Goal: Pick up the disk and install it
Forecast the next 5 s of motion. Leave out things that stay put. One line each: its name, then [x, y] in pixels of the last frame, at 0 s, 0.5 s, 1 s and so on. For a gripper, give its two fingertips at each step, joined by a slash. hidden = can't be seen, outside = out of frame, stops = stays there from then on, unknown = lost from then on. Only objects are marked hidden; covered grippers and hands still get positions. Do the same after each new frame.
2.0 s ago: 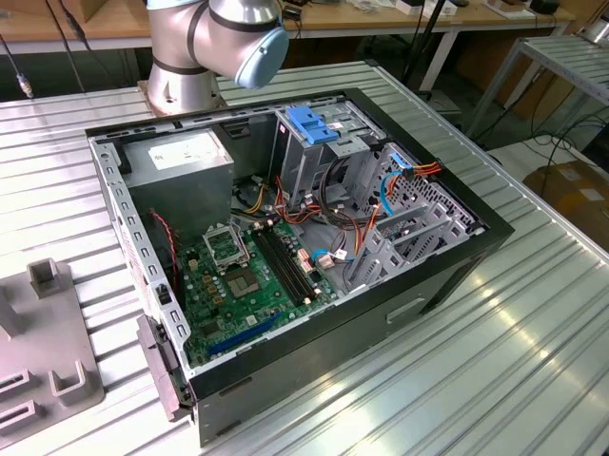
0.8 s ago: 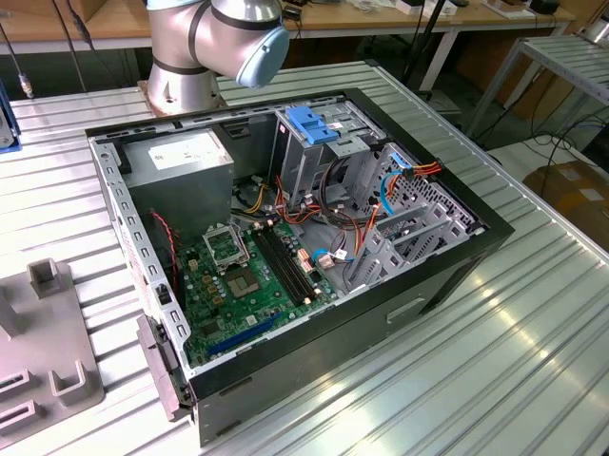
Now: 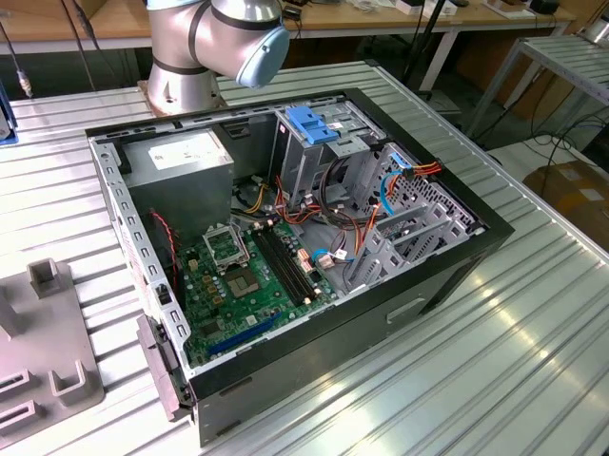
hard disk in blue caddy: [5, 120] [5, 117] [6, 114] [7, 110] [9, 89] [11, 74] [13, 63] [16, 60] [18, 61] [20, 65] [22, 67]

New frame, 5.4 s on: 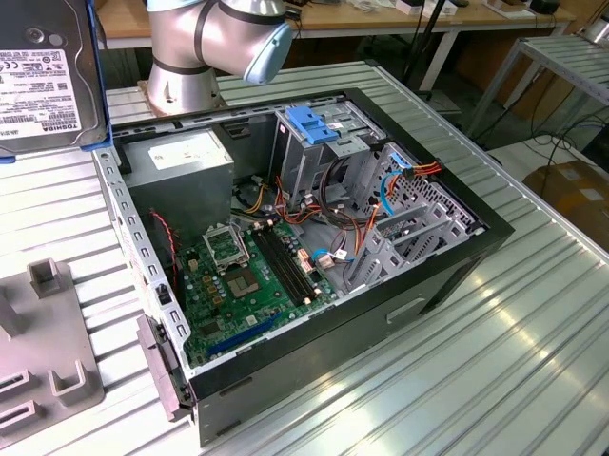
hard disk in blue caddy: [23, 68] [25, 70] [27, 72] [29, 73] [34, 76] [40, 80] [47, 81] [56, 82] [76, 81] [95, 80] [123, 77]
gripper: outside outside outside outside outside outside outside outside/[1, 58] [14, 42]/[20, 61] [36, 41]/[43, 60] [75, 40]/[83, 58]

